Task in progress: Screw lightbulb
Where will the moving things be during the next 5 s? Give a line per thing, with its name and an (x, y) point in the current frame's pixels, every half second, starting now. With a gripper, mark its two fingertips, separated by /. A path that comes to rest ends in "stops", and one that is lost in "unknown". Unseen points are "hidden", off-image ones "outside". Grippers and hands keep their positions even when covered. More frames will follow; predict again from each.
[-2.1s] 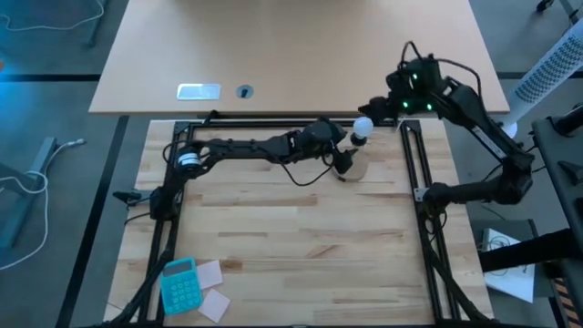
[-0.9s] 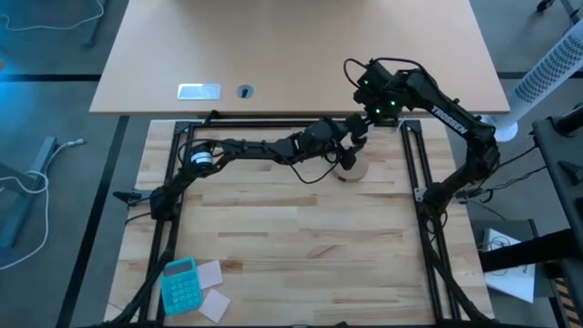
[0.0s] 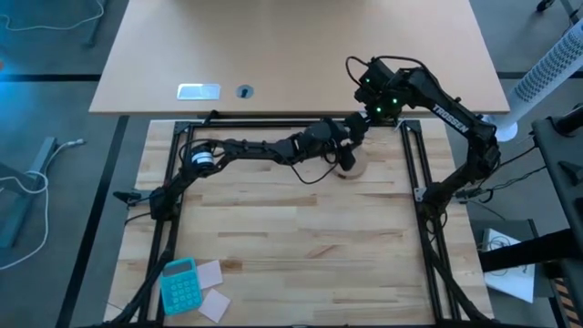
white light bulb: (361, 122) (364, 130) (365, 136) stops
lamp socket with round wooden base: (351, 157) (352, 163) (350, 168) stops
robot's left gripper: (357, 135)/(361, 142) (360, 142)/(364, 149) (361, 148)/(364, 156) (359, 153)/(360, 162) (358, 151)/(360, 160) stops
robot's right gripper: (351, 133)/(364, 126) (355, 138)/(367, 129) (361, 145)/(365, 134) (364, 153)/(360, 137) (357, 151)/(368, 139) (355, 141)/(376, 143) (353, 134)/(374, 145) (357, 134)/(371, 143) (355, 137)/(371, 143) (356, 145)/(363, 136) (362, 146)/(360, 129)

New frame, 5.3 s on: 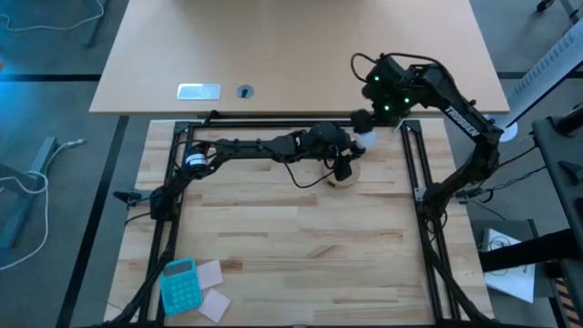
robot's right gripper: (355, 132)/(371, 125) (352, 128)/(371, 137) (353, 134)/(372, 144) (355, 138)/(370, 141) (363, 146)/(363, 132) (358, 141)/(368, 127) (352, 135)/(372, 141) (353, 138)/(371, 148) (356, 141)/(371, 140) (365, 148)/(362, 133) (364, 147)/(367, 127)

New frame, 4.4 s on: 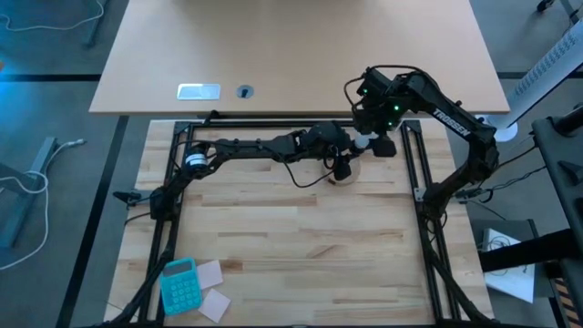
robot's right gripper: (366, 148)/(362, 133) (364, 147)/(365, 128) (358, 134)/(378, 138) (355, 132)/(374, 145) (354, 134)/(371, 145) (357, 141)/(369, 137) (367, 144)/(363, 127) (366, 145)/(364, 125) (359, 143)/(370, 131) (354, 133)/(373, 143) (355, 132)/(371, 142)

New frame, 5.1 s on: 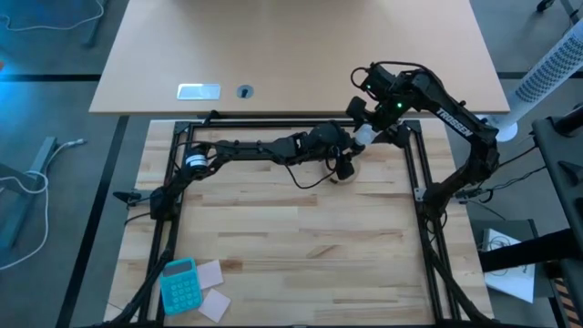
robot's right gripper: (356, 132)/(371, 142) (356, 140)/(366, 132) (368, 140)/(363, 125) (364, 141)/(364, 125) (362, 147)/(362, 128) (364, 146)/(361, 126) (358, 136)/(368, 122) (353, 130)/(373, 139) (355, 128)/(373, 143) (357, 129)/(371, 142) (357, 138)/(368, 134)

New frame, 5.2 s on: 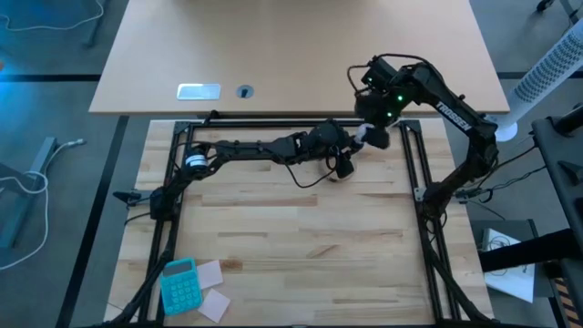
robot's right gripper: (360, 142)/(361, 129) (361, 136)/(359, 125) (354, 140)/(359, 124) (355, 123)/(374, 131) (354, 128)/(373, 139) (362, 133)/(381, 144) (361, 133)/(380, 145) (358, 133)/(376, 145) (358, 135)/(374, 144) (357, 140)/(371, 143) (354, 137)/(363, 132)

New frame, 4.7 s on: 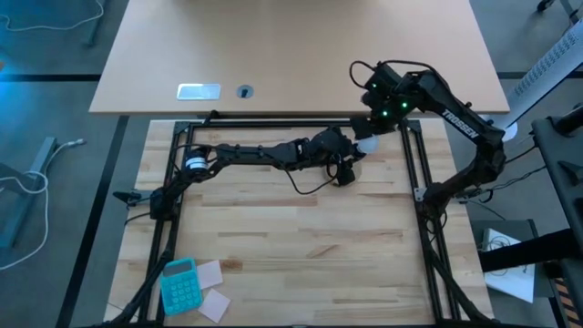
white light bulb: (367, 143) (366, 142) (367, 141) (367, 141) (367, 141) (365, 140) (366, 144) (381, 149) (394, 155) (394, 176) (395, 191)
lamp socket with round wooden base: (347, 167) (347, 167) (347, 166) (347, 166) (347, 166) (346, 166) (346, 167) (345, 167) (343, 167) (332, 164) (332, 164)
robot's left gripper: (357, 147)/(359, 155) (357, 148)/(359, 156) (357, 148)/(359, 156) (357, 148)/(359, 156) (356, 147)/(359, 155) (356, 148)/(359, 156) (357, 150)/(359, 159) (355, 153)/(357, 161) (347, 151)/(349, 159) (325, 145)/(327, 153) (323, 150)/(325, 158)
robot's right gripper: (356, 140)/(368, 137) (356, 135)/(371, 136) (356, 139)/(376, 150) (356, 141)/(374, 149) (356, 145)/(370, 145) (364, 152)/(358, 137) (367, 150)/(359, 137) (379, 138)/(379, 123) (397, 166)/(398, 153) (399, 186)/(398, 174) (404, 197)/(402, 185)

